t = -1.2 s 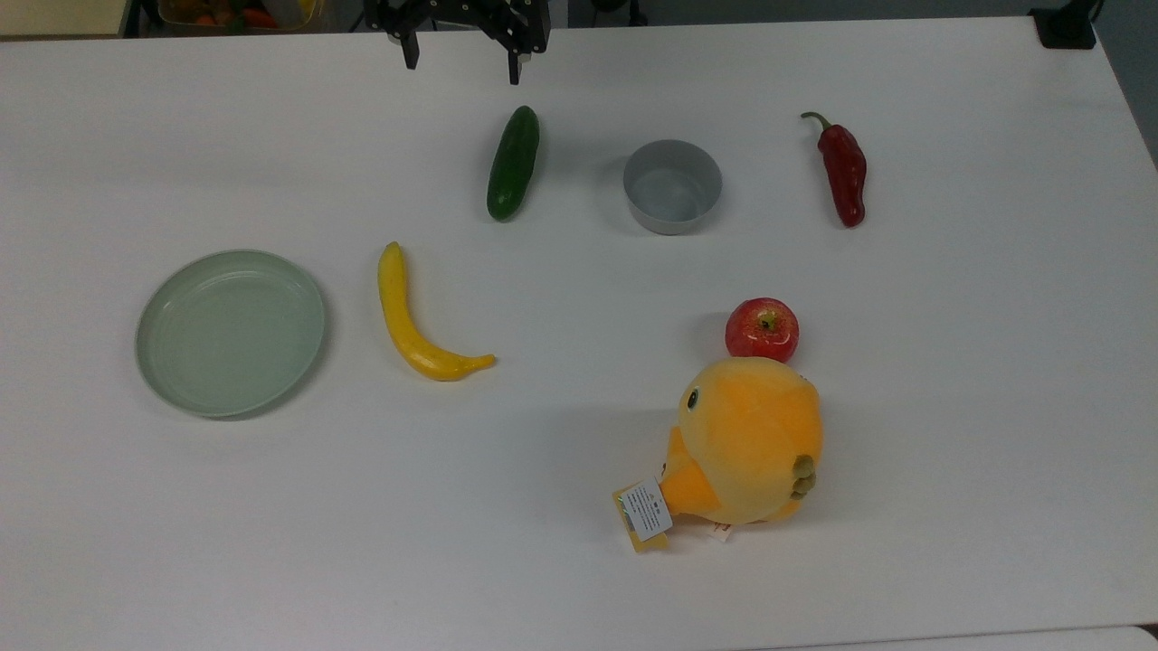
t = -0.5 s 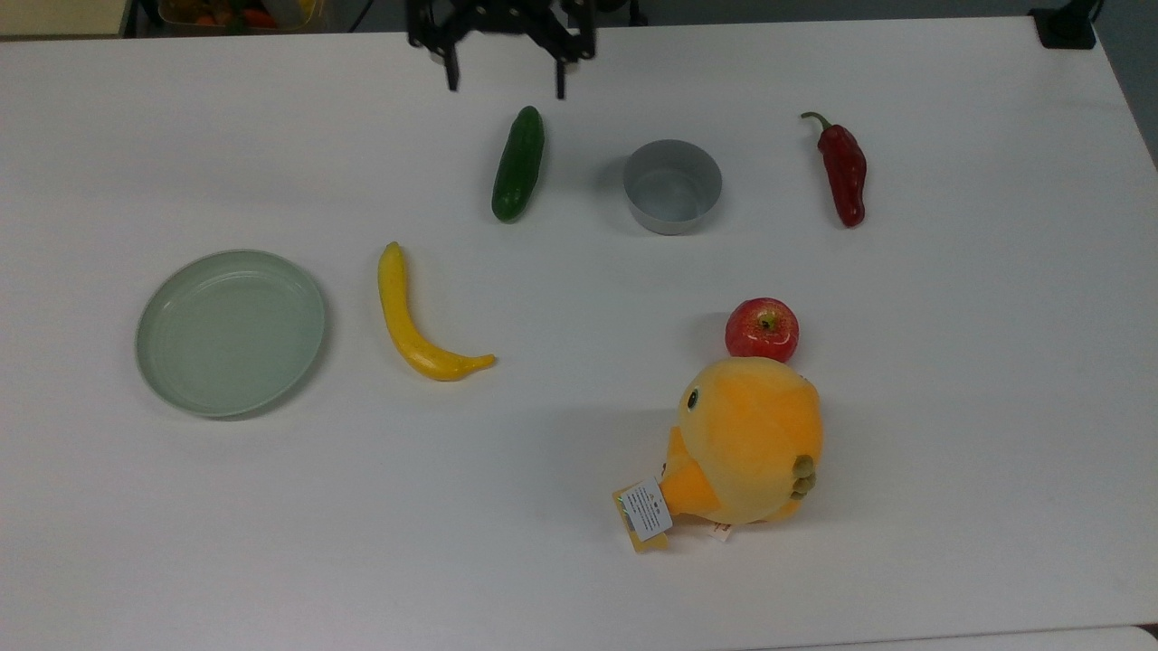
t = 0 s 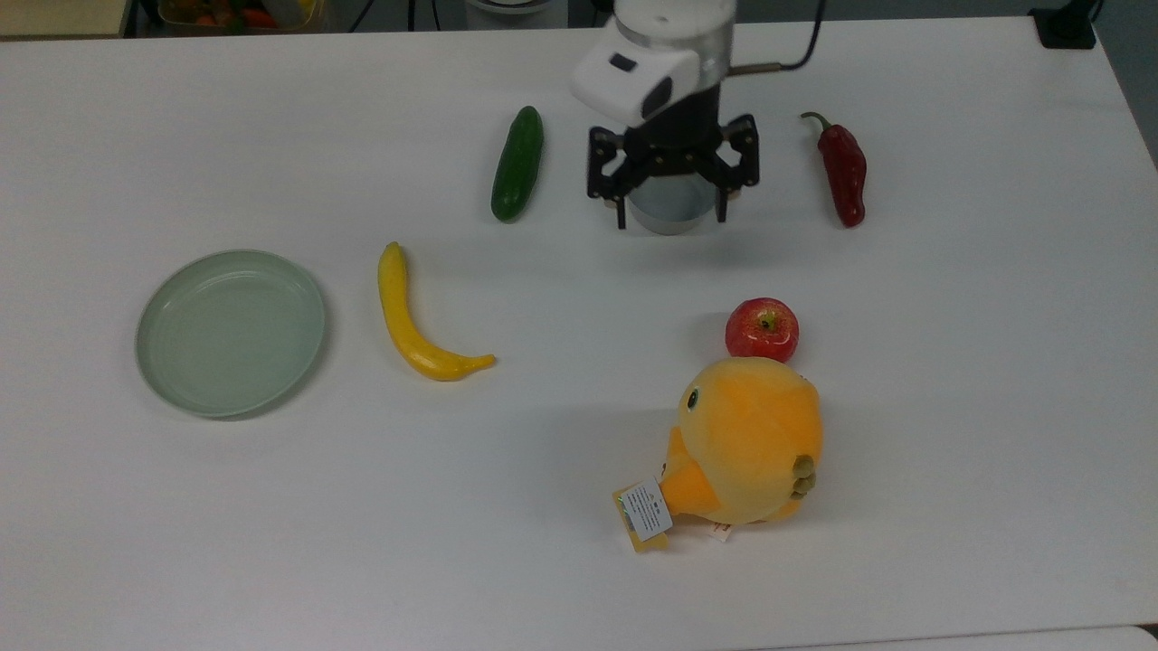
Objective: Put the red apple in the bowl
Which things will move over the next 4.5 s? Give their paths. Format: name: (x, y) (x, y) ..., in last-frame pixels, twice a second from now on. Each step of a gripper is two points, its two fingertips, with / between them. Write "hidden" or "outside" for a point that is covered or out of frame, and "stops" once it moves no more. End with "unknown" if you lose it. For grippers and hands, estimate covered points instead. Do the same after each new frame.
red apple: (762, 333) (762, 333) (761, 333) (761, 333) (767, 316) (715, 212) (676, 156) (671, 160) (674, 171) (677, 181)
gripper: (626, 225)/(719, 220) (701, 291)/(786, 283) (724, 322)/(805, 313) (730, 337)/(790, 330) (743, 322)/(805, 315) (678, 217)/(744, 213) (645, 145)/(709, 140) (643, 151)/(700, 142) (640, 153)/(714, 140) (630, 142)/(709, 132)

